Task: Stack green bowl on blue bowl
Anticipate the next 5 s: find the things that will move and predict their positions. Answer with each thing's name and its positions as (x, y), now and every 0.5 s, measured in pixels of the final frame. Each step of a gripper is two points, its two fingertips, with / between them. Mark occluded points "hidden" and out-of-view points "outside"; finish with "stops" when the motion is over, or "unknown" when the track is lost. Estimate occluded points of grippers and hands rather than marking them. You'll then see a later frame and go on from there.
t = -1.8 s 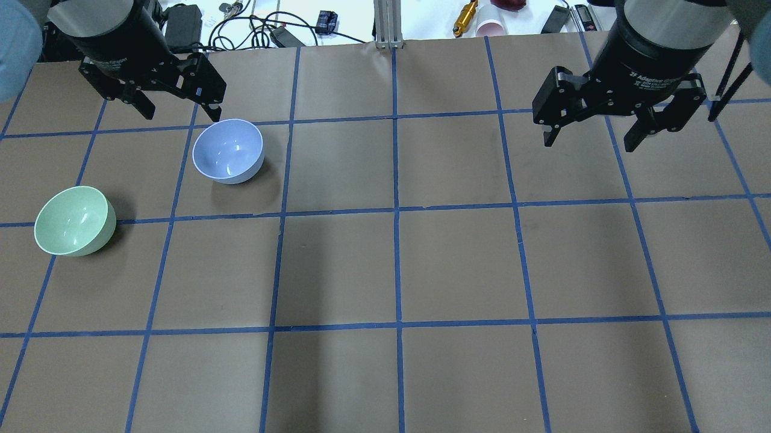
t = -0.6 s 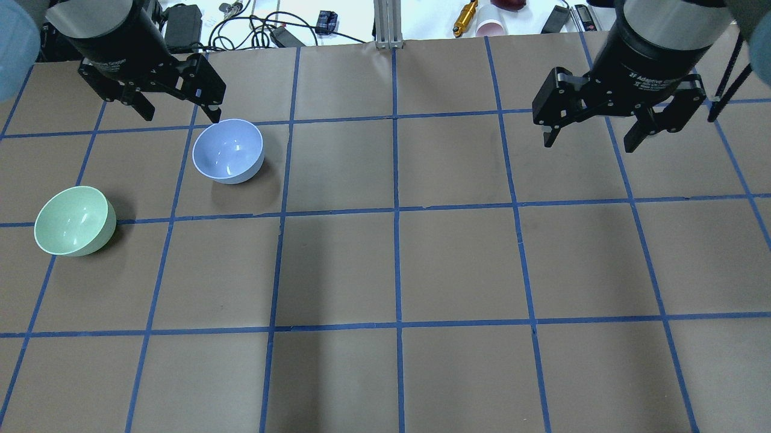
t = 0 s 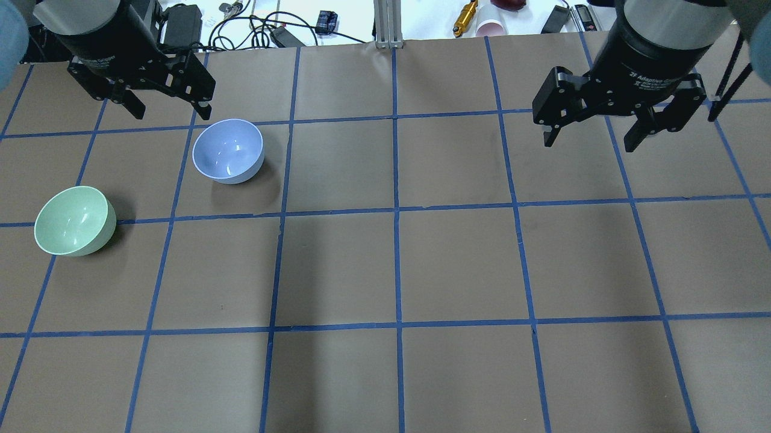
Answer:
green bowl: (75, 221) (75, 221) (75, 221) (75, 221) (75, 221) (75, 221) (75, 221) (75, 221) (76, 222) (79, 217) (84, 203)
robot's left gripper: (145, 115)/(206, 115) (81, 134)/(138, 128) (40, 160)/(91, 155) (17, 192)/(59, 191) (16, 207)/(54, 210) (21, 218)/(57, 219) (40, 225)/(72, 225) (50, 228)/(73, 228) (63, 229)/(66, 229) (63, 228)/(66, 228) (69, 210)/(71, 210)

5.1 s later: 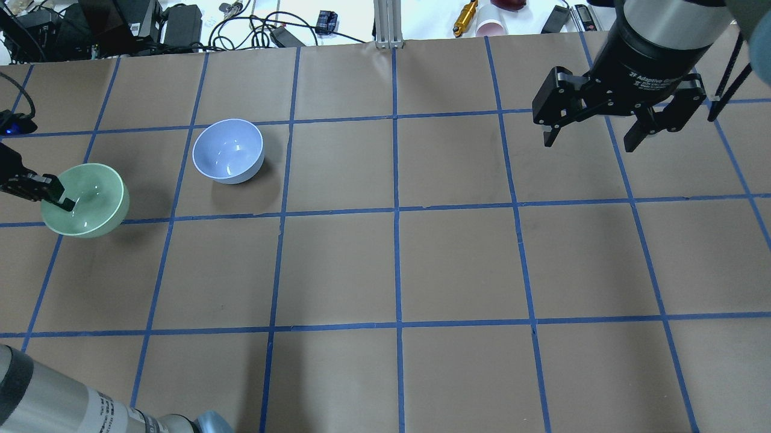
green bowl: (86, 200) (131, 161) (177, 122) (202, 115) (211, 123) (213, 130) (213, 131) (222, 140) stops
robot's left gripper: (74, 201)/(76, 201) (107, 163)/(109, 162) (155, 132)/(157, 131) (181, 128)/(184, 127) (187, 136)/(189, 136) (189, 145)/(192, 144) (190, 145)/(193, 144) (180, 145)/(196, 141) (161, 134)/(202, 129) (157, 117)/(205, 119) (131, 117)/(187, 120)

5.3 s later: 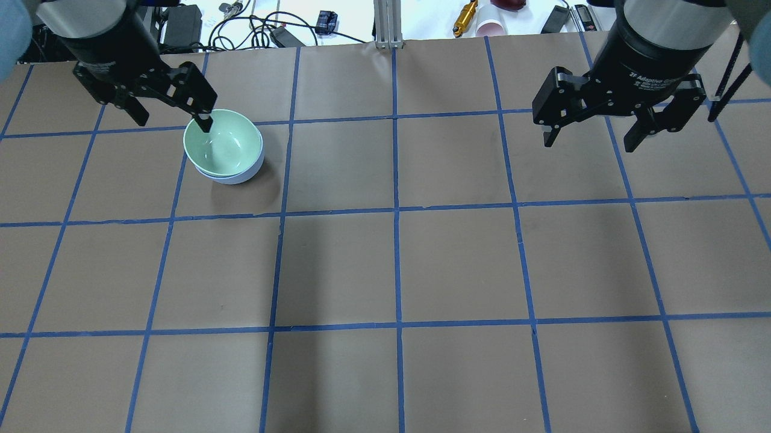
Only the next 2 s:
robot's left gripper: (147, 122)/(206, 127) (183, 135)/(244, 139) (184, 133)/(243, 147) (168, 119)/(227, 130) (171, 120)/(230, 125)

